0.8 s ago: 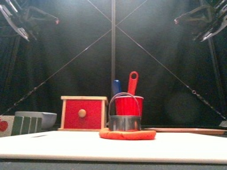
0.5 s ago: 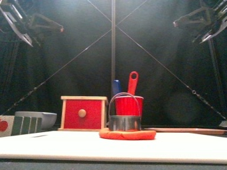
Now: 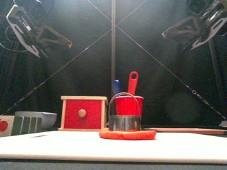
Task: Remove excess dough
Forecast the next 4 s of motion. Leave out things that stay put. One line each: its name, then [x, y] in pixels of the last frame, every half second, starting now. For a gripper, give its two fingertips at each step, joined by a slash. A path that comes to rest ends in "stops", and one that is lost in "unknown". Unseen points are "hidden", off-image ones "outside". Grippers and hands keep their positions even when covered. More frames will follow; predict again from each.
left gripper: [71, 44]/[70, 45] [79, 65]/[78, 66] [86, 88]/[85, 89] [92, 104]/[91, 105] [98, 112]/[97, 113] [103, 119]/[101, 120] [104, 125]/[103, 125] [106, 128]/[105, 128] [106, 129]/[105, 129]
right gripper: [163, 34]/[164, 35] [152, 45]/[153, 47] [143, 58]/[144, 59] [135, 70]/[134, 72] [130, 81]/[127, 83] [129, 88]/[126, 91] [127, 94]/[124, 97] [125, 99]/[123, 101] [125, 102]/[123, 103]

